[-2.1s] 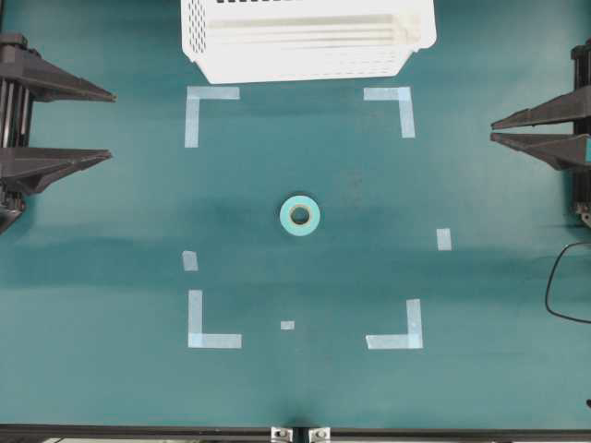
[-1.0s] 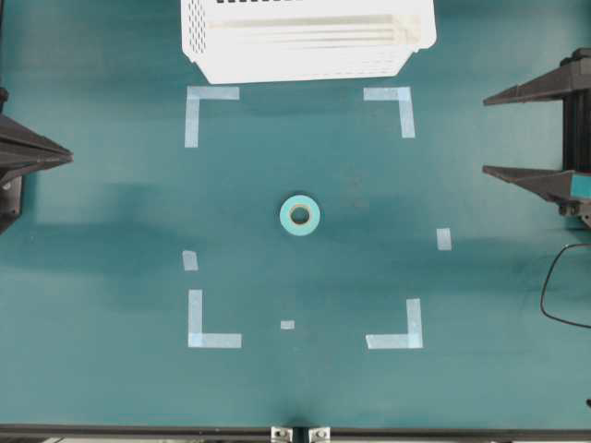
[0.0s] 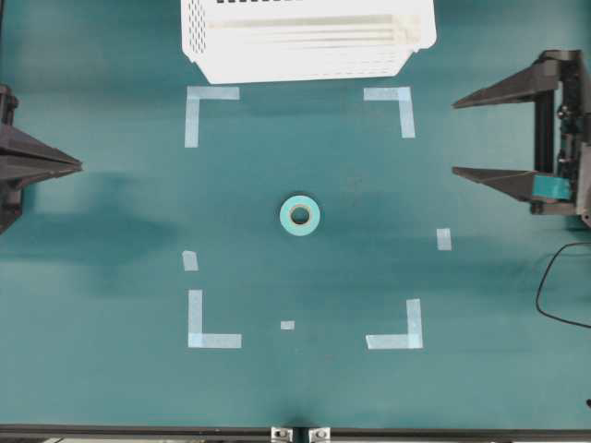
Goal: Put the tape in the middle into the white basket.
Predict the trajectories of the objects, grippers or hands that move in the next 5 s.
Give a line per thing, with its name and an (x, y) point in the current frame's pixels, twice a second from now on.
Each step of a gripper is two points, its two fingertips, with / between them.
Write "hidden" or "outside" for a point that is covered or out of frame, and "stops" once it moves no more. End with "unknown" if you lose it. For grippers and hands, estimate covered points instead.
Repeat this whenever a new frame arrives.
robot's right gripper: (462, 180)/(460, 100) (414, 189)/(413, 117) (359, 211)/(359, 144) (343, 221)/(344, 157) (325, 225)/(327, 164) (319, 233)/(322, 174) (308, 239)/(311, 180) (303, 243)/(307, 185) (301, 243)/(305, 187) stops

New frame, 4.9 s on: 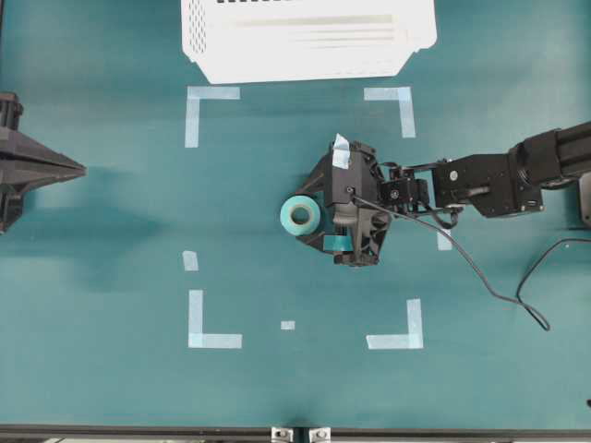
teal tape roll: (300, 215) (300, 215) (300, 215) (301, 215) (302, 204) (308, 189) (312, 179) (315, 139) (324, 78) (342, 18) hidden
robot's right gripper: (298, 245)/(303, 189) (294, 245)/(299, 189) (291, 245)/(296, 190) (291, 235)/(295, 198) (290, 228)/(293, 189) (296, 212)/(300, 170) (300, 198)/(305, 155) (299, 166)/(306, 123) (307, 96)/(320, 55) (324, 28)/outside outside

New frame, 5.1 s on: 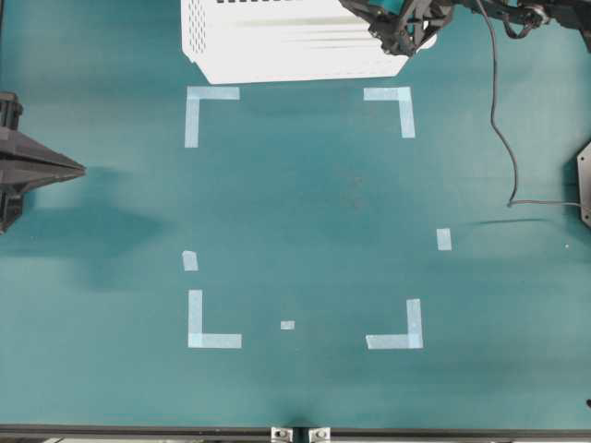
robot's right gripper: outside outside (337, 2)/outside (336, 0)/outside (319, 58)/(344, 1) (322, 133)/(334, 68) (335, 173)/(341, 106) (380, 173)/(384, 106) (428, 175)/(431, 108) (491, 176)/(493, 109) (514, 179)/(515, 113)

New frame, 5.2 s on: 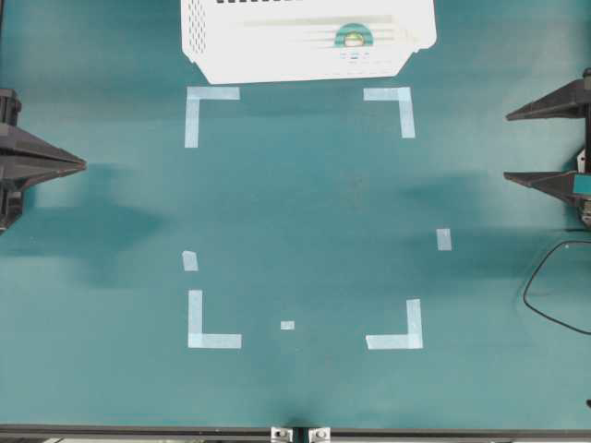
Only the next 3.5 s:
robot's right gripper: (513, 181)/(515, 115) (513, 186)/(516, 124) (513, 189)/(516, 128) (515, 191)/(517, 130) (518, 197)/(517, 137) stops

